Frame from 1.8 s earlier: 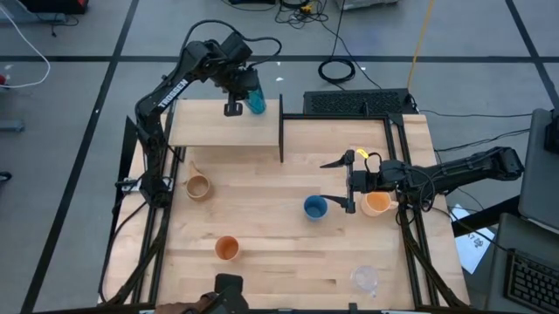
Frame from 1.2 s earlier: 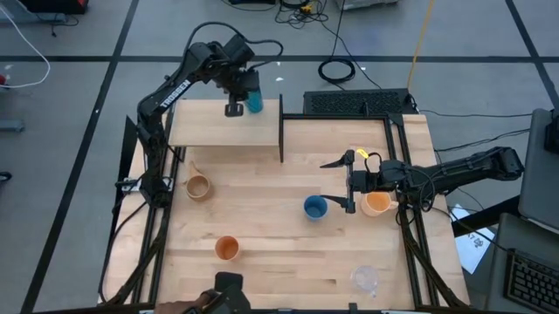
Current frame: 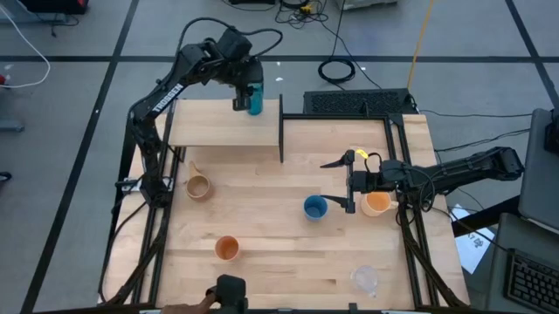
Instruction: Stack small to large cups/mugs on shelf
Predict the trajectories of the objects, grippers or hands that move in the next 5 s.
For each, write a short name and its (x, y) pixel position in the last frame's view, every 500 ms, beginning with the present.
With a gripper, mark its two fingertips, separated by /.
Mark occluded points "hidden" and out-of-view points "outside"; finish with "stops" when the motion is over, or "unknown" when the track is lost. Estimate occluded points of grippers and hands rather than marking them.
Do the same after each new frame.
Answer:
robot's left gripper: (257, 80)/(257, 89) (247, 69)/(251, 80) (258, 123)/(259, 134) (264, 165)/(264, 176) (244, 189)/(244, 200) (240, 196)/(241, 208) (258, 200)/(257, 211) (275, 169)/(274, 180) (290, 181)/(288, 191) (299, 195)/(296, 204) (298, 196)/(295, 206)
robot's right gripper: (320, 194)/(320, 167) (320, 194)/(320, 168) (327, 196)/(326, 173) (333, 207)/(331, 184) (333, 207)/(330, 183) (333, 207)/(330, 182) (337, 208)/(334, 185) (338, 206)/(336, 185) (334, 216)/(333, 200) (323, 222)/(322, 201) (314, 224)/(312, 202)

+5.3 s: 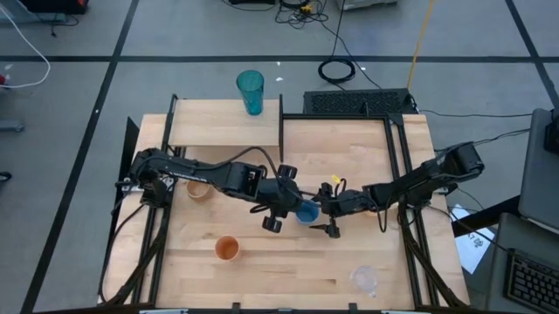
blue plastic cup: (307, 212) (306, 213) (305, 210) (308, 208) (315, 200) (318, 199) (319, 199) (317, 198) (313, 194) (300, 180) (275, 158)
robot's left gripper: (298, 198)/(295, 207) (298, 197)/(295, 207) (298, 200)/(295, 209) (297, 204)/(294, 214) (306, 201)/(299, 219) (314, 195)/(309, 209) (313, 198)/(307, 211) (311, 202)/(310, 204) (308, 203)/(308, 203) (300, 192)/(300, 192) (279, 169)/(279, 169)
robot's right gripper: (308, 226)/(306, 204) (305, 227)/(303, 205) (302, 221)/(300, 204) (303, 218)/(301, 200) (311, 210)/(309, 192) (314, 209)/(312, 192) (314, 209)/(312, 191) (314, 209)/(312, 191) (314, 211)/(311, 188) (322, 206)/(320, 181) (323, 206)/(321, 182)

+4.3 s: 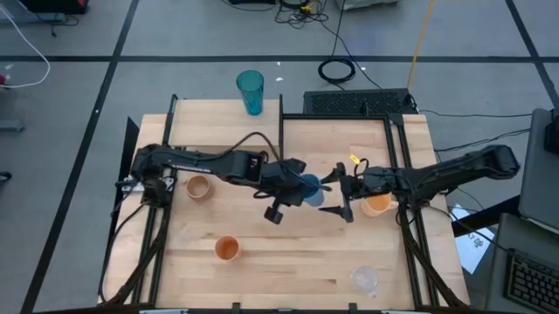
blue plastic cup: (310, 189) (285, 167) (260, 144) (237, 123) (216, 99) (208, 90) (214, 91) (219, 93) stops
robot's left gripper: (304, 198)/(304, 198) (290, 177)/(289, 177) (257, 151)/(257, 151) (234, 133)/(234, 133) (216, 107)/(217, 108) (209, 95)/(209, 95) (216, 93)/(216, 94) (225, 100)/(225, 101) (225, 100)/(226, 102) (225, 97)/(227, 101) (223, 89)/(225, 94)

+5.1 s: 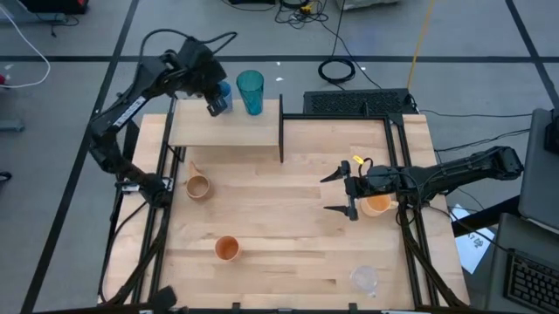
robot's left gripper: (221, 88)/(223, 93) (221, 108)/(223, 114) (225, 143)/(226, 150) (233, 172)/(234, 178) (239, 177)/(240, 183) stops
robot's right gripper: (323, 206)/(321, 182) (323, 206)/(321, 182) (322, 205)/(321, 182) (322, 205)/(320, 182) (326, 200)/(324, 175) (342, 194)/(340, 168) (359, 196)/(356, 171) (367, 204)/(363, 179) (376, 231)/(369, 204) (382, 270)/(373, 242) (384, 282)/(380, 252)

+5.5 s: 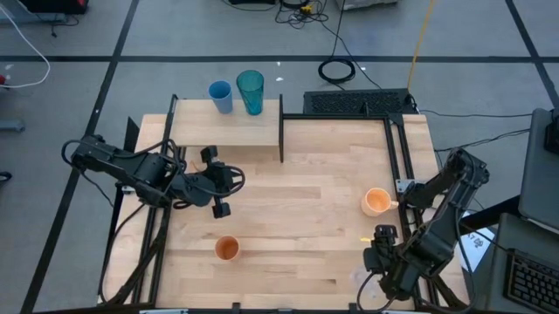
clear plastic mug: (364, 280) (364, 280) (365, 280) (366, 276) (363, 266) (361, 256) (337, 223) (311, 190) (301, 176) (295, 164) (293, 159)
robot's left gripper: (242, 175)/(243, 181) (242, 175)/(244, 181) (242, 175)/(244, 181) (242, 175)/(244, 181) (242, 175)/(244, 181) (245, 174)/(246, 180) (249, 165)/(251, 171) (261, 161)/(263, 167) (273, 178)/(276, 189) (292, 185)/(296, 195) (296, 176)/(298, 183)
robot's right gripper: (379, 280)/(375, 251) (368, 278)/(366, 251) (366, 278)/(362, 254) (363, 270)/(362, 257) (361, 262)/(361, 262) (357, 253)/(357, 253) (338, 209)/(338, 209) (318, 175)/(318, 175) (308, 160)/(308, 160) (306, 151)/(306, 151) (306, 146)/(306, 146)

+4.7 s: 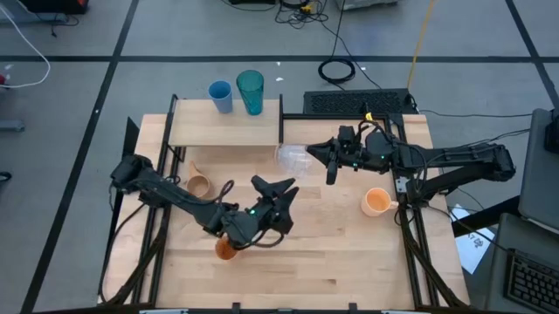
clear plastic mug: (293, 160) (292, 158) (291, 157) (292, 158) (299, 164) (305, 170) (313, 172) (314, 177) (316, 177) stops
robot's left gripper: (295, 179)/(298, 186) (295, 177)/(299, 184) (297, 166)/(298, 170) (295, 170)/(296, 171) (290, 169)/(290, 170) (297, 177)/(297, 178) (303, 177)/(303, 178) (301, 177)/(301, 178) (301, 182)/(301, 183) (303, 178)/(304, 180) (304, 177)/(305, 179)
robot's right gripper: (305, 147)/(305, 147) (305, 146)/(305, 146) (304, 146)/(304, 146) (302, 145)/(303, 145) (316, 153)/(319, 141) (332, 178)/(333, 158) (334, 193)/(332, 170) (328, 197)/(326, 170) (320, 195)/(319, 167) (313, 194)/(312, 166) (310, 192)/(310, 164)

